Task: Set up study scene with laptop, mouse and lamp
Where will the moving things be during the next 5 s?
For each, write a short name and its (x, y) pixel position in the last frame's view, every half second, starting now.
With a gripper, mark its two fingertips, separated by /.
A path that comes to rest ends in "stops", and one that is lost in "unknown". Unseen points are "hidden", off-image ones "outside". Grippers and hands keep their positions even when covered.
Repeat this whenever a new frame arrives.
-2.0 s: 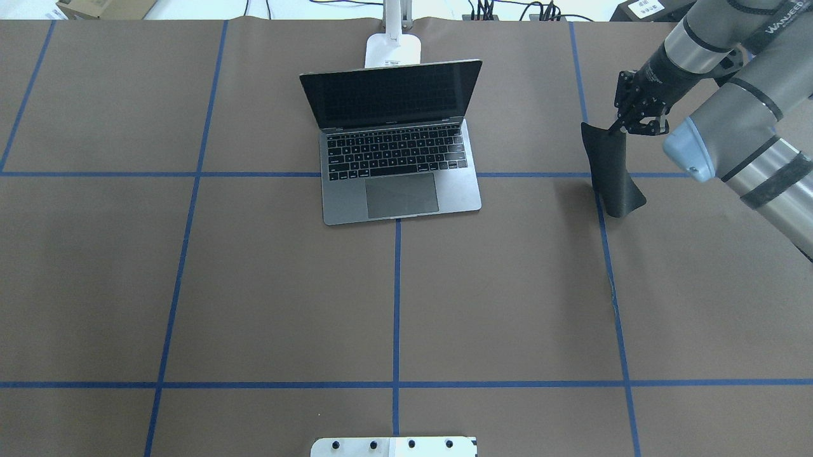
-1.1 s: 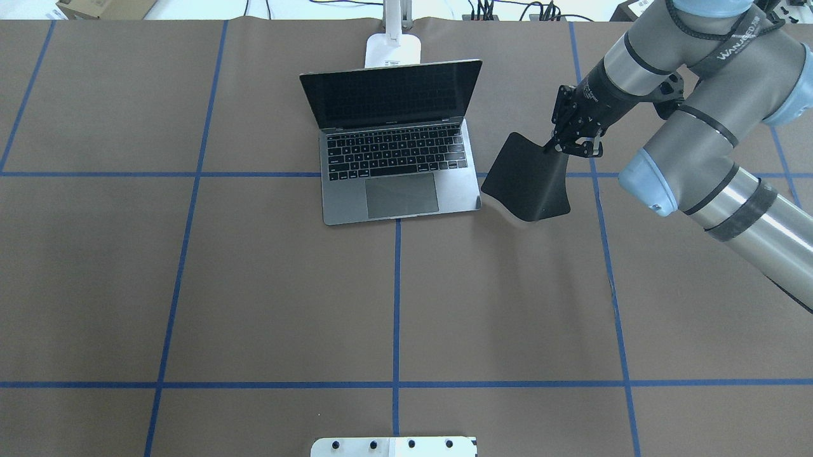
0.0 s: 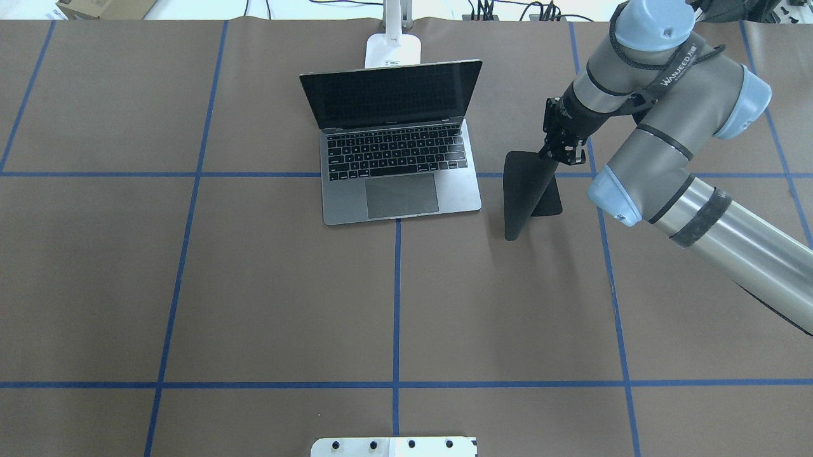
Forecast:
right gripper: (540, 154)/(544, 157) (528, 138)/(532, 143) (523, 144)/(529, 150) (518, 151)/(526, 159) (516, 136)/(535, 168) (525, 136)/(564, 167) (603, 125)/(648, 142) (698, 118)/(745, 120) outside outside outside

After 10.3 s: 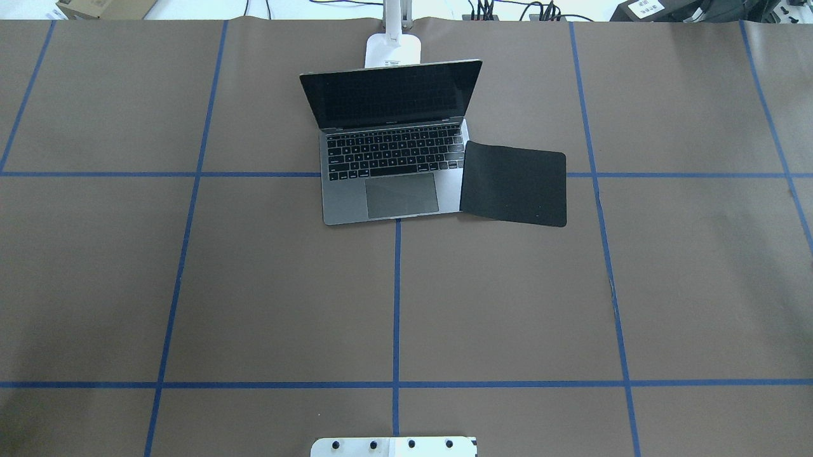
white computer mouse: hidden hidden (22, 446) (103, 410) (223, 343) (331, 285) (433, 233) (487, 202) (511, 190) (520, 191) (518, 197)
left gripper: outside outside outside (79, 410)/(125, 412) (200, 342)/(245, 340) (310, 285)/(353, 280) (414, 233)/(453, 228) (470, 202)/(506, 195) (496, 193)/(528, 182) (506, 196)/(534, 181) (505, 203)/(532, 187)

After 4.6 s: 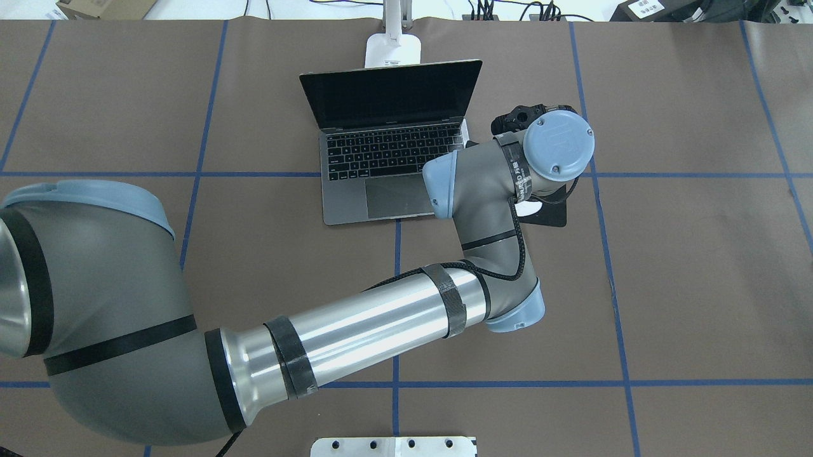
left gripper: (506, 198)/(533, 183) (504, 204)/(531, 187) (502, 206)/(535, 186) (505, 198)/(540, 180) (443, 208)/(483, 199) (300, 195)/(335, 196) (107, 181)/(132, 191) outside outside outside outside

